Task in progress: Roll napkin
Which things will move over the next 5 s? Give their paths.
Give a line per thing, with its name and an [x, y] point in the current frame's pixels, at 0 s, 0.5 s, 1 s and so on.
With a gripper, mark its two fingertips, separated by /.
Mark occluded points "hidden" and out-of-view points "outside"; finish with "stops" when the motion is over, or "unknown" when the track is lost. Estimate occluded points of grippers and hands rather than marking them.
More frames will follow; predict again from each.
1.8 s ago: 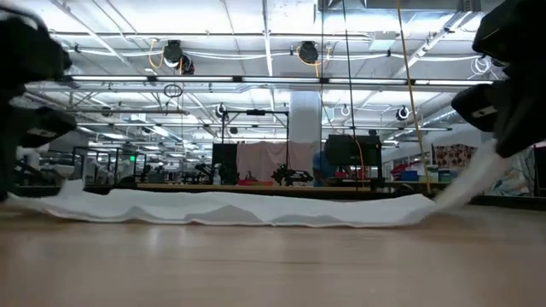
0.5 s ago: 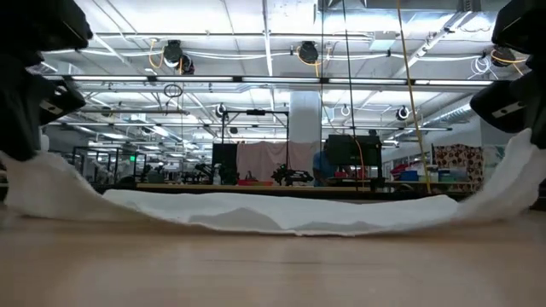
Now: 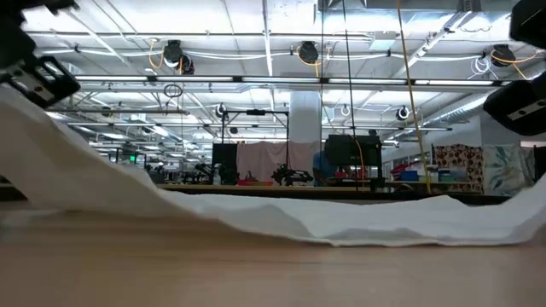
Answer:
white cloth napkin: [269, 213] [271, 211] [280, 208] [273, 197] [263, 190] [255, 193] [274, 197] [274, 207] [276, 197] [302, 202] [292, 190]
robot's left gripper: outside [13, 163]/[8, 162] [15, 207]/[9, 207] outside [35, 141]/[34, 140] outside [58, 181]/[57, 181] [92, 170]/[91, 170] [119, 100]/[118, 99] [135, 178]/[135, 178] [86, 148]/[85, 147]
robot's right gripper: outside outside [537, 139]/[537, 139] outside [539, 162]/[539, 162] outside [478, 159]/[478, 159] [505, 190]/[505, 190] outside [543, 189]/[543, 189] outside

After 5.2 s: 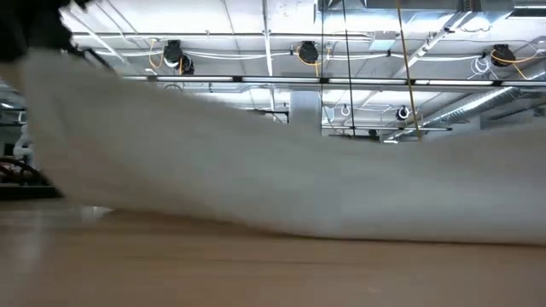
white cloth napkin: [277, 179] [277, 166] [277, 189] [277, 193] [275, 199] [274, 206] [273, 210] stops
robot's left gripper: [25, 68]/[23, 67] [88, 123]/[87, 123] [94, 153]/[93, 152] [108, 154]/[108, 154] [106, 168]/[105, 168] [117, 164]/[113, 164] [131, 146]/[121, 143] [156, 160]/[149, 158] [128, 190]/[118, 190] [161, 191]/[150, 190] [185, 135]/[175, 128]
robot's right gripper: outside outside outside outside outside outside [538, 155]/[529, 154] [433, 104]/[432, 105] [422, 187]/[422, 187] [415, 223]/[415, 223] [366, 104]/[366, 105]

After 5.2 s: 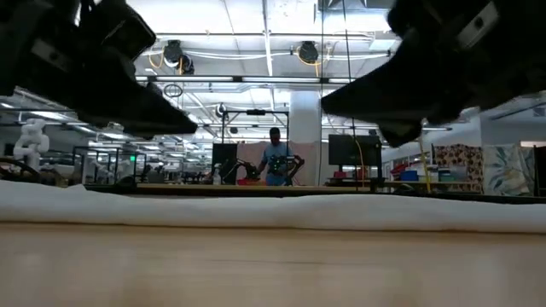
white cloth napkin: [271, 212] [271, 214] [273, 214] [271, 214] [288, 211] [258, 211] [269, 213] [301, 216] [320, 217] [331, 218] [345, 220]
robot's left gripper: [194, 129]/[183, 122] [157, 217]/[144, 219] [181, 139]/[169, 133] [121, 222]/[112, 221] [160, 182]/[159, 182] [109, 178]/[106, 176] [76, 171]/[58, 152] [113, 194]/[112, 194] [169, 150]/[169, 149] [119, 208]/[118, 209] [202, 163]/[203, 164]
robot's right gripper: [320, 111]/[320, 111] [278, 196]/[278, 196] [295, 123]/[295, 123] [335, 200]/[335, 200] [405, 174]/[405, 174] [453, 228]/[453, 228] [466, 238]/[466, 238] [538, 250]/[538, 250] [517, 208]/[517, 208] [406, 155]/[406, 155] [379, 159]/[379, 159]

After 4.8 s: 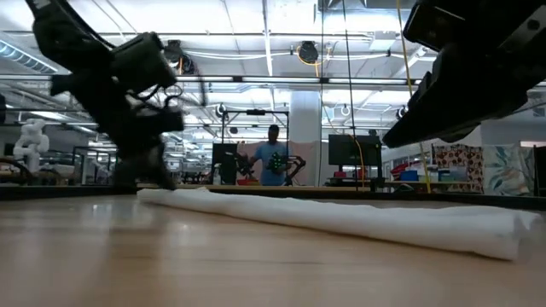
white cloth napkin: [343, 218] [348, 221] [353, 224] [354, 227] [345, 226] [334, 226] [303, 224] stops
robot's left gripper: [170, 190]/[170, 191] [206, 153]/[205, 153] [172, 203]/[172, 204] [219, 171]/[219, 172] [200, 192]/[200, 192] [216, 207]/[216, 208] [236, 189]/[237, 189] [220, 179]/[219, 179] [198, 127]/[181, 122] [218, 126]/[183, 123] [244, 201]/[182, 257]
robot's right gripper: [387, 144]/[387, 144] [397, 187]/[397, 187] [411, 240]/[411, 240] [377, 231]/[377, 231] [386, 188]/[386, 188] [406, 238]/[406, 238] [376, 213]/[376, 213] [435, 202]/[434, 202] [438, 196]/[393, 179] [415, 240]/[370, 218] [403, 260]/[384, 252]

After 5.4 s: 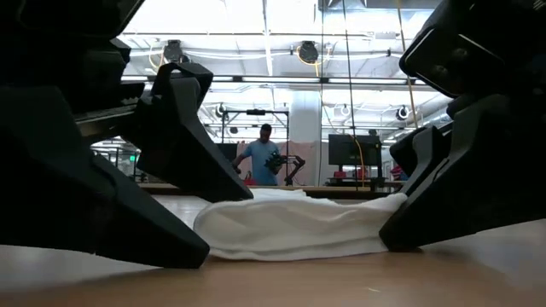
white cloth napkin: [297, 225] [296, 217] [295, 209] [295, 200] [295, 191] [296, 181] [297, 176] [300, 189] [302, 202] [304, 210] [304, 211]
robot's left gripper: [245, 221]/[193, 284] [235, 259]/[233, 262] [236, 195]/[236, 196] [266, 161]/[265, 161] [274, 120]/[274, 120] [268, 137]/[268, 136] [231, 153]/[230, 152] [228, 204]/[227, 204] [213, 187]/[200, 191] [250, 180]/[241, 195] [255, 220]/[252, 222]
robot's right gripper: [400, 259]/[394, 257] [395, 256]/[391, 255] [494, 165]/[426, 149] [417, 231]/[368, 186] [372, 235]/[344, 200] [358, 215]/[349, 205] [358, 169]/[358, 169] [358, 221]/[358, 221] [358, 225]/[358, 225] stops

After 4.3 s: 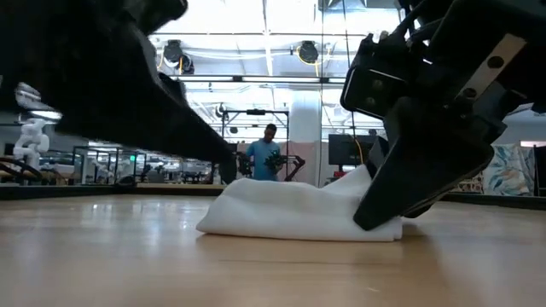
robot's left gripper: [234, 154]/[232, 157] [263, 204]/[253, 214] [249, 226]/[249, 226] [256, 232]/[256, 232] [257, 235]/[257, 235] [257, 236]/[257, 236] [256, 236]/[256, 236] [257, 236]/[258, 235] [257, 235]/[258, 234] [256, 229]/[256, 229] [263, 220]/[264, 219]
robot's right gripper: [357, 225]/[357, 225] [357, 225]/[357, 225] [353, 219]/[350, 225] [427, 151]/[396, 151] [385, 160]/[359, 152] [401, 184]/[363, 170] [407, 194]/[362, 170] [452, 199]/[391, 174] [462, 186]/[402, 164] [448, 200]/[394, 169] [370, 205]/[344, 184]

